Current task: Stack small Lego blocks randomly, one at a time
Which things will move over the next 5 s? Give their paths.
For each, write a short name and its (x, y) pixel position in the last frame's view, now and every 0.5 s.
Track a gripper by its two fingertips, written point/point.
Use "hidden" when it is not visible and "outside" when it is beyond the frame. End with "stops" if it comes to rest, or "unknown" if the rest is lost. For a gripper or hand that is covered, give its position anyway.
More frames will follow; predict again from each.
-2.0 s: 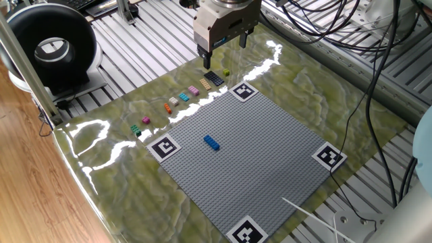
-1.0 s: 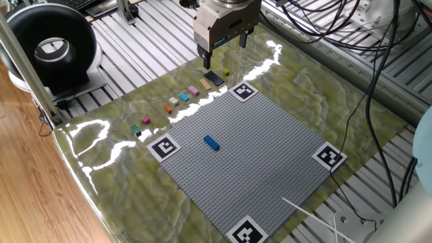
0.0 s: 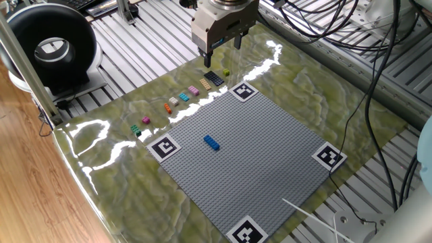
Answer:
gripper: (222, 58)/(224, 57) (220, 56)/(223, 55) (218, 59)/(221, 58) (217, 65)/(219, 64) (216, 78)/(218, 77) (220, 79)/(222, 77) (220, 79)/(222, 77) (226, 81)/(228, 79) (225, 78)/(228, 77) (212, 81)/(218, 77) (195, 79)/(201, 75)

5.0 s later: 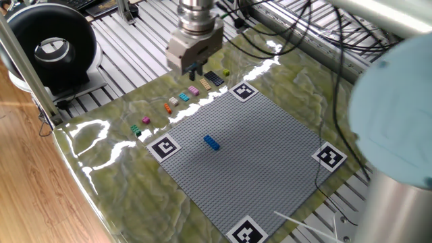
gripper: (195, 79)/(200, 75) (184, 76)/(190, 73) (182, 78)/(188, 74) (182, 81)/(188, 77) (174, 81)/(180, 78) (172, 82)/(178, 79) (178, 79)/(183, 76) (183, 81)/(188, 77) (184, 83)/(189, 79) (183, 86)/(192, 79) (183, 88)/(193, 81)

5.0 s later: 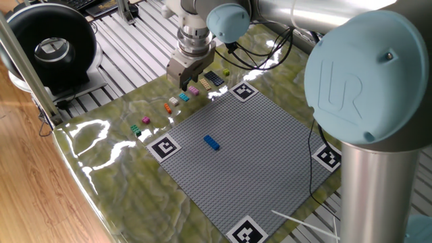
gripper: (183, 89)/(193, 81) (185, 90)/(195, 82) (189, 89)/(194, 85) (190, 89)/(195, 86) (190, 90)/(195, 86) (190, 90)/(195, 86) (189, 90)/(194, 86) (192, 89)/(193, 87) (192, 88)/(194, 87) stops

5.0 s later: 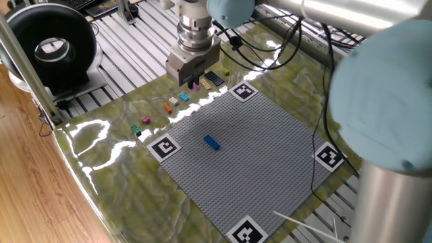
pink Lego brick: (195, 86) (195, 92) (194, 99) (194, 99) (197, 104) (203, 113) (205, 116) (206, 117) (209, 120) (210, 128) (211, 132)
gripper: (192, 86)/(193, 84) (192, 94)/(194, 93) (191, 99)/(193, 98) (191, 99)/(193, 98) (193, 103)/(195, 102) (200, 113)/(202, 112) (202, 116)/(204, 115) (203, 117)/(205, 115) (205, 119)/(207, 118) (206, 127)/(208, 126) (207, 131)/(209, 129)

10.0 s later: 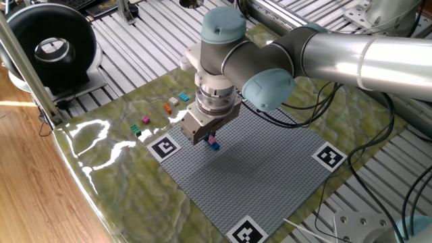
gripper: (208, 138)/(210, 136) (208, 138)/(210, 136) (208, 138)/(210, 137) (207, 138)/(209, 137) (208, 138)/(210, 137) (209, 141)/(211, 139) (205, 145)/(217, 136) (207, 145)/(218, 136) (202, 149)/(215, 141) stops

